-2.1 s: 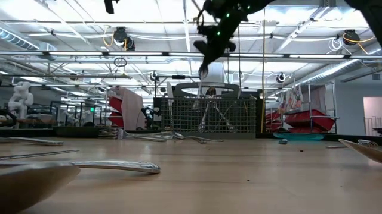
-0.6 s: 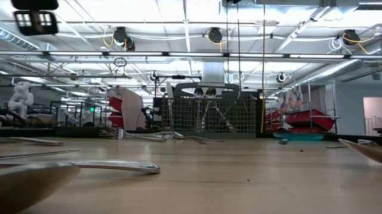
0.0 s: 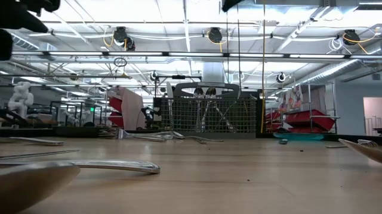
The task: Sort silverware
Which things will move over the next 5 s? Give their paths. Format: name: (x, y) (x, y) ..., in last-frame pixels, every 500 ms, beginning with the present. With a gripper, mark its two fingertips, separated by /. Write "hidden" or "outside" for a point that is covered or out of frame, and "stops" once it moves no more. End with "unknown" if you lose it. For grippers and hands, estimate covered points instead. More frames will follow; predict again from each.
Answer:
silver fork with wide handle: (57, 165) (57, 165) (57, 165) (57, 165) (56, 164) (56, 163) (57, 163) (65, 138) (77, 97) (90, 55) (185, 50)
slim silver fork: (30, 155) (30, 155) (30, 155) (30, 155) (30, 155) (30, 155) (24, 154) (17, 153) (11, 151) (5, 149) (5, 149)
robot's left gripper: (35, 25)/(39, 3) outside outside outside outside outside outside outside outside outside outside
robot's right gripper: (229, 2)/(222, 10) outside/(175, 2) outside/(69, 29) outside/(7, 85) (26, 141)/(49, 138) (25, 145)/(40, 142) (59, 188)/(66, 181) (71, 177)/(72, 177) (71, 96)/(72, 96) (106, 58)/(106, 58) (203, 58)/(203, 58)

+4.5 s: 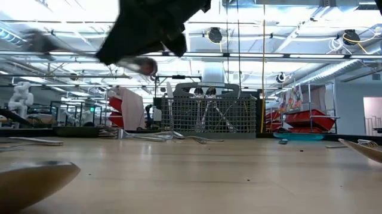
silver fork with wide handle: (90, 55) (185, 50) (222, 47) (220, 42) (219, 37) (219, 43) (220, 37) (221, 34) (220, 35) (220, 36) (216, 33)
robot's left gripper: outside outside outside outside (206, 32)/(207, 26) (215, 38)/(216, 32) (215, 39)/(215, 33) (212, 38)/(212, 32) (216, 32)/(216, 27) (214, 24)/(214, 18) (211, 21)/(211, 15)
robot's right gripper: (106, 58)/(106, 58) (203, 58)/(203, 58) (224, 50)/(224, 50) (218, 42)/(218, 42) (217, 43)/(217, 43) (218, 46)/(218, 46) (217, 47)/(217, 47) (218, 41)/(218, 41) (218, 42)/(218, 42) (219, 37)/(219, 37) (220, 26)/(220, 26)

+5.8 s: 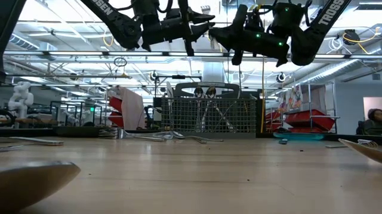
silver fork with wide handle: (211, 29) (207, 38) (203, 46) (217, 57) (222, 70) (223, 85) (224, 101) (225, 114) stops
robot's left gripper: (214, 22)/(214, 16) (211, 28)/(212, 27) (206, 44)/(206, 44) (221, 56)/(222, 56) (222, 65)/(222, 65) (223, 86)/(224, 86) (224, 90)/(228, 91) (223, 65)/(227, 65) (158, 12)/(159, 6) (94, 27)/(99, 22) outside
robot's right gripper: (209, 30)/(209, 30) (212, 33)/(212, 33) (220, 32)/(220, 37) (240, 22)/(242, 25) (258, 7)/(259, 11) (258, 9)/(259, 12) (257, 9)/(259, 12) (256, 9)/(258, 12) (253, 29)/(253, 33) (217, 54)/(217, 58) (112, 36)/(118, 45)

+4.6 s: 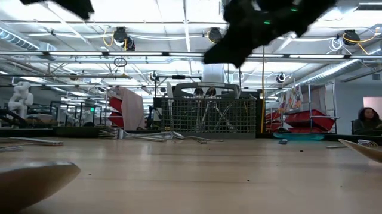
robot's left gripper: (90, 17)/(95, 11) outside outside outside outside outside outside (40, 56)/(40, 56) (29, 87)/(29, 87) (20, 108)/(12, 108) (25, 122)/(13, 123)
robot's right gripper: (199, 56)/(199, 59) (94, 36)/(103, 45) (35, 78)/(54, 84) (33, 115)/(55, 118) (39, 135)/(60, 135) (60, 156)/(61, 156) (57, 152)/(57, 152) (55, 141)/(56, 141) (56, 137)/(56, 137) (45, 135)/(49, 136) (38, 139)/(51, 141)

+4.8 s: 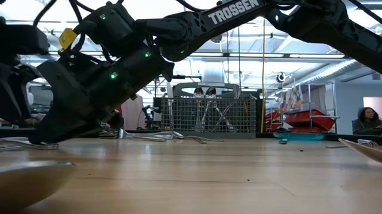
silver table knife: (19, 143) (20, 143) (22, 144) (38, 143) (45, 141) (47, 142) (48, 142) (49, 142) (49, 142) (52, 141) (55, 139)
robot's left gripper: (28, 118)/(18, 118) (29, 124)/(13, 126) (26, 143)/(9, 146) (23, 156)/(18, 157) (40, 142)/(37, 143) (48, 135)/(48, 135) (45, 132)/(40, 133) (38, 135)/(23, 139) (30, 148)/(15, 152) (23, 152)/(19, 154) (32, 145)/(32, 145)
robot's right gripper: (35, 136)/(47, 138) (38, 138)/(50, 140) (40, 134)/(51, 135) (45, 131)/(56, 133) (72, 78)/(80, 81) (80, 86)/(86, 88) (72, 106)/(79, 107) (70, 104)/(77, 106) (68, 102)/(75, 105) (67, 101)/(74, 105) (69, 110)/(76, 110)

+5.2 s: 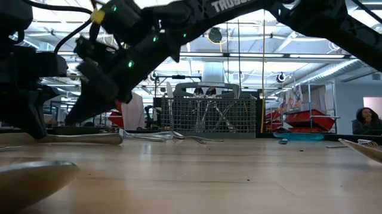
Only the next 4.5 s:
silver table knife: (57, 139) (58, 139) (61, 138) (73, 137) (95, 127) (124, 92) (163, 59) (197, 56) (197, 58) (186, 59)
robot's left gripper: (33, 145)/(33, 145) (36, 144)/(36, 144) (65, 113)/(63, 114) (80, 73)/(79, 74) (83, 55)/(83, 55) (97, 25)/(97, 23) (102, 8)/(102, 5) stops
robot's right gripper: (70, 119)/(77, 118) (81, 151)/(82, 150) (85, 154)/(85, 154) (97, 153)/(97, 153) (113, 138)/(113, 138) (135, 90)/(135, 90) (165, 45)/(165, 45) (207, 56)/(207, 56) (208, 52)/(208, 52) (193, 58)/(193, 58)

